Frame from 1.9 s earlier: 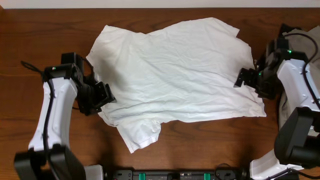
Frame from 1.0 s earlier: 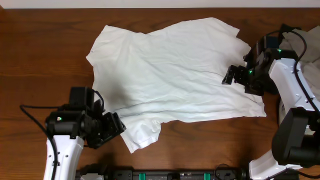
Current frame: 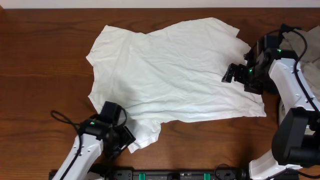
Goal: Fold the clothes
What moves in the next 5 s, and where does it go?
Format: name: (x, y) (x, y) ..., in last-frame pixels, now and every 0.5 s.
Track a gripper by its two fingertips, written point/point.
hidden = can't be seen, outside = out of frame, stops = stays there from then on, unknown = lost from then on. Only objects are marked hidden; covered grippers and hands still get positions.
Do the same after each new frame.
robot's left gripper: (121, 150)/(134, 140) (123, 149)/(136, 138) (126, 148)/(139, 138) (127, 148)/(139, 139) (128, 148)/(138, 140) (128, 148)/(138, 139) (128, 148)/(138, 139) (128, 148)/(138, 139) (129, 148)/(138, 140) (134, 145)/(135, 144) (129, 154)/(130, 154)
robot's right gripper: (223, 80)/(244, 89) (223, 81)/(244, 89) (223, 81)/(244, 90) (225, 84)/(246, 93) (244, 90)/(265, 104) (252, 103)/(269, 121) (258, 106)/(272, 126) (257, 106)/(269, 126) (259, 108)/(264, 117) (260, 112)/(261, 114) (259, 123)/(259, 123)

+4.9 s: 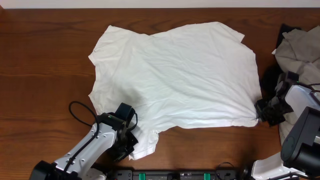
white t-shirt: (173, 82) (174, 84) (174, 81) (175, 78) (175, 75) (175, 72) stops
robot's left gripper: (130, 153)/(130, 153) (127, 148)/(128, 148) (124, 137)/(124, 137) (121, 114)/(121, 114) (115, 99)/(115, 99) (116, 91)/(116, 90) (118, 90)/(118, 90) (116, 86)/(117, 86) (115, 87)/(119, 85) (103, 90)/(124, 81) (93, 91)/(118, 81)
robot's right gripper: (259, 120)/(259, 120) (264, 123)/(264, 123) (267, 120)/(267, 120) (267, 118)/(267, 118) (264, 109)/(264, 109) (263, 101)/(263, 101) (261, 93)/(261, 93) (261, 91)/(261, 91) (258, 96)/(258, 96) (252, 87)/(267, 103) (250, 68)/(271, 82)

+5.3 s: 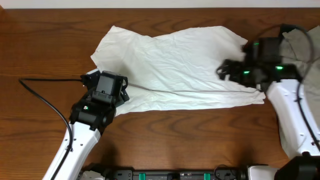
robot's left gripper: (93, 100)/(116, 88) (82, 111)/(100, 93) (73, 116)/(88, 95) (69, 118)/(83, 96) (69, 119)/(83, 97) stops
robot's right gripper: (214, 71)/(234, 76) (180, 85)/(192, 82) (148, 93)/(160, 90) (137, 104)/(150, 103) (131, 98)/(146, 99) (129, 103)/(142, 105) (131, 102)/(143, 103) (134, 100)/(146, 102) (138, 100)/(145, 101) (139, 99)/(143, 100) (139, 104)/(153, 96)

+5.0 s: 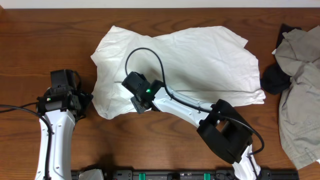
robot's left gripper: (69, 121)/(83, 99) (69, 121)/(83, 99) (69, 121)/(83, 99) (69, 121)/(83, 99) (69, 121)/(83, 99) (69, 121)/(83, 99) (69, 121)/(83, 99) (71, 122)/(85, 101) (85, 111)/(104, 96) (117, 101)/(118, 101) (129, 101)/(129, 101)
robot's right gripper: (139, 104)/(153, 96) (133, 109)/(144, 98) (132, 109)/(142, 98) (136, 108)/(143, 99) (137, 104)/(142, 99) (138, 98)/(138, 98) (143, 78)/(144, 78) (135, 79)/(150, 69) (150, 78)/(169, 71) (198, 59)/(206, 61) (212, 61)/(220, 63)

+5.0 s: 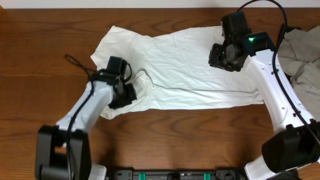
robot's left gripper: (130, 100)/(130, 99) (133, 93)/(133, 93) (129, 91)/(129, 91) (127, 86)/(127, 86) (124, 71)/(124, 71) (111, 72)/(112, 72) (121, 95)/(122, 95) (126, 92)/(127, 92) (124, 83)/(124, 83) (119, 73)/(119, 72) (101, 73)/(118, 68)
robot's right gripper: (212, 61)/(220, 63) (212, 63)/(220, 65) (213, 65)/(220, 67) (213, 65)/(220, 67) (214, 67)/(221, 69) (214, 67)/(221, 69) (213, 67)/(221, 69) (213, 67)/(221, 69) (213, 67)/(221, 69) (215, 70)/(220, 71) (219, 81)/(227, 82)

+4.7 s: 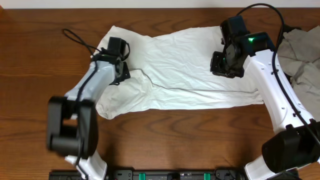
robot's left gripper: (115, 75)/(116, 75) (103, 84)/(127, 77) (110, 95)/(132, 88) stops
robot's right gripper: (216, 72)/(220, 73) (217, 82)/(241, 88) (213, 97)/(237, 104) (216, 106)/(216, 106) (254, 110)/(254, 111) (264, 110)/(264, 110) (262, 105)/(262, 105) (259, 104)/(259, 104) (259, 103)/(259, 103) (259, 102)/(259, 102) (257, 105)/(257, 105)

